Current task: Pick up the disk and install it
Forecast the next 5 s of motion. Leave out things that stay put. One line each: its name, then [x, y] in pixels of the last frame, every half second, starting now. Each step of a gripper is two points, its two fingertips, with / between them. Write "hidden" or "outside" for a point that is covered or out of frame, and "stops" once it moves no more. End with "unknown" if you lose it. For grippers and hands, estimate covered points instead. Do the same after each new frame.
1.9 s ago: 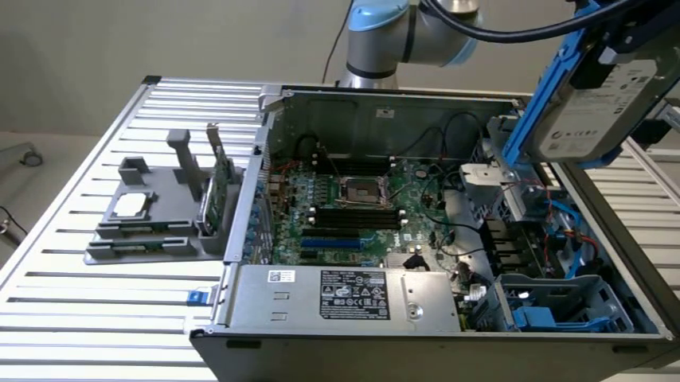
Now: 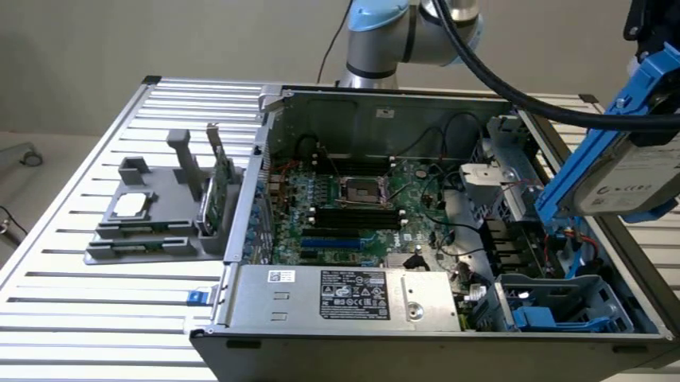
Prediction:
hard disk in blue caddy: [627, 152] [628, 169] [629, 186] [630, 203] [625, 211] [620, 216] [618, 218] [617, 218] [616, 218] [612, 223] [606, 230]
gripper: [621, 118]/[641, 141] [636, 137]/[658, 162] [643, 157]/[666, 184] [637, 170]/[658, 197] [628, 181]/[647, 208] [621, 188]/[640, 214] [620, 188]/[638, 215] [619, 188]/[638, 215] [619, 188]/[638, 215] [615, 194]/[633, 220] [606, 201]/[624, 227]

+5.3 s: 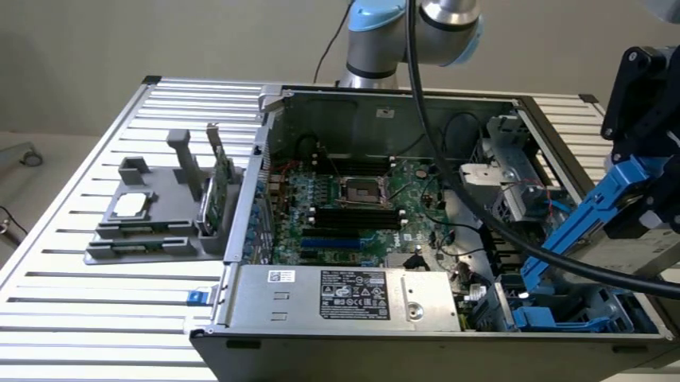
hard disk in blue caddy: [602, 235] [597, 238] [592, 241] [586, 244] [585, 246] [586, 246] [591, 245] [591, 248] [589, 251] [588, 254] [585, 254]
gripper: [601, 205]/[617, 231] [591, 211]/[606, 237] [581, 216]/[596, 241] [578, 217]/[593, 242] [579, 219]/[593, 244] [578, 220]/[592, 244] [588, 219]/[602, 243] [586, 221]/[600, 246] [583, 225]/[597, 249] [580, 226]/[594, 251] [578, 227]/[591, 251]

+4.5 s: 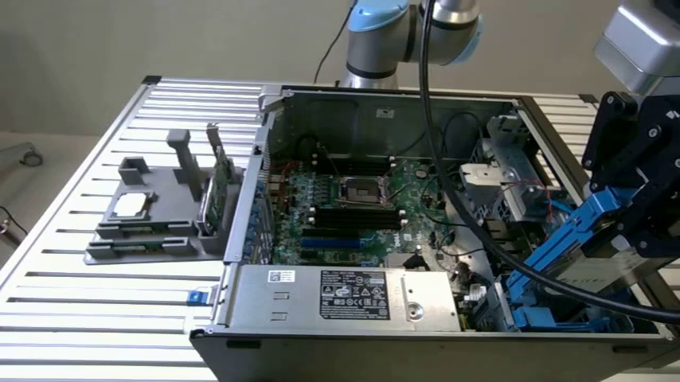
gripper: [580, 226]/[594, 251] [578, 227]/[591, 251] [574, 227]/[586, 251] [568, 227]/[580, 251] [564, 226]/[576, 250] [562, 226]/[573, 250] [559, 225]/[570, 249] [557, 224]/[568, 247] [564, 223]/[575, 246] stops

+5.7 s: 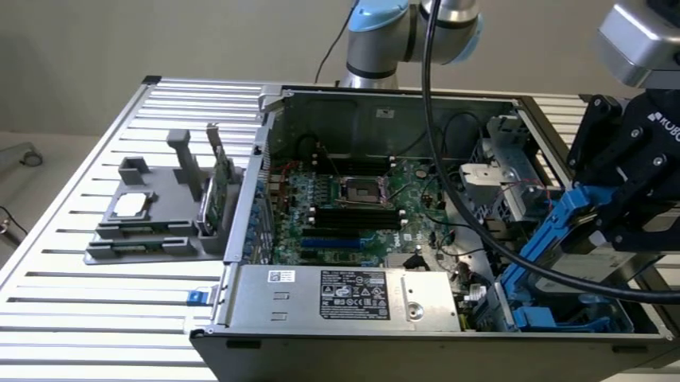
gripper: [561, 224]/[572, 247] [563, 219]/[575, 242] [564, 219]/[576, 242] [564, 220]/[577, 244] [572, 221]/[585, 244] [570, 222]/[584, 245] [569, 223]/[582, 246] stops

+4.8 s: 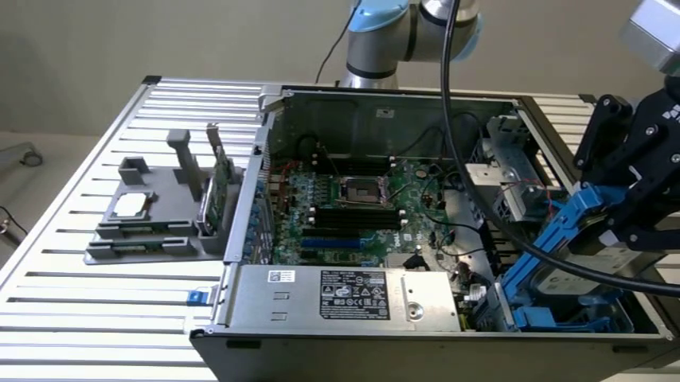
hard disk in blue caddy: [580, 250] [578, 252] [576, 254] [567, 268] [556, 284] [545, 300] stops
gripper: [566, 225]/[579, 248] [563, 229]/[576, 251] [561, 231]/[573, 254] [560, 233]/[572, 255] [559, 233]/[571, 256] [555, 224]/[578, 265] [554, 220]/[580, 268] [554, 222]/[577, 266] [555, 230]/[568, 255] [567, 241]/[569, 244] [584, 241]/[584, 242]

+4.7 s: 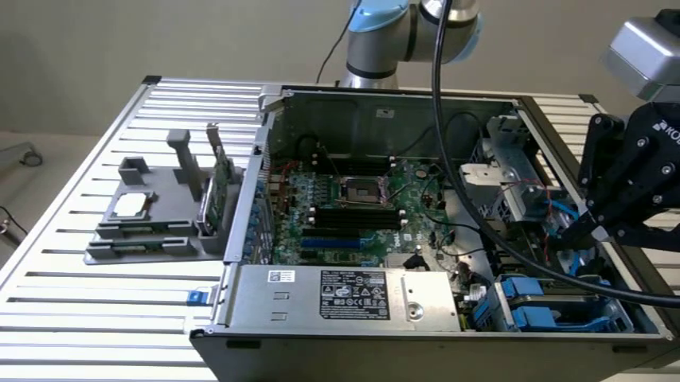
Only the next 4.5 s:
gripper: [575, 242]/[575, 243] [588, 239]/[588, 240] [589, 236]/[589, 236] [589, 236]/[589, 236] [589, 236]/[589, 236] [588, 234]/[590, 238] [583, 225]/[595, 247] [579, 217]/[601, 255] stops

